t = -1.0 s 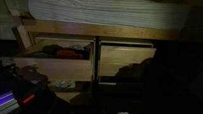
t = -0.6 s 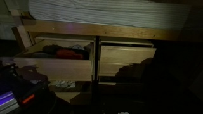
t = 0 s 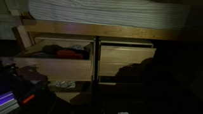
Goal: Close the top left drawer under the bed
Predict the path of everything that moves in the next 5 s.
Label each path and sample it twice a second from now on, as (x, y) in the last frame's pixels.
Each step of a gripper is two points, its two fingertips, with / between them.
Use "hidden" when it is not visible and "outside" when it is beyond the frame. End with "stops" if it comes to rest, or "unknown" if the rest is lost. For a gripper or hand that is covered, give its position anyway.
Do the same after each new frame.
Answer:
black robot gripper: outside (50, 21)/(43, 22) (44, 36)/(40, 35) (51, 61)/(50, 57) (55, 65)/(54, 61) (64, 74)/(63, 68) (67, 75)/(66, 70) (69, 70)/(67, 67) (70, 67)/(69, 65) (70, 66)/(69, 64) (68, 66)/(67, 64)

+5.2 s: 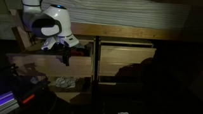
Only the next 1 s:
black robot gripper: (67, 66)/(66, 64) (63, 64)/(62, 61) (59, 62)/(59, 59)

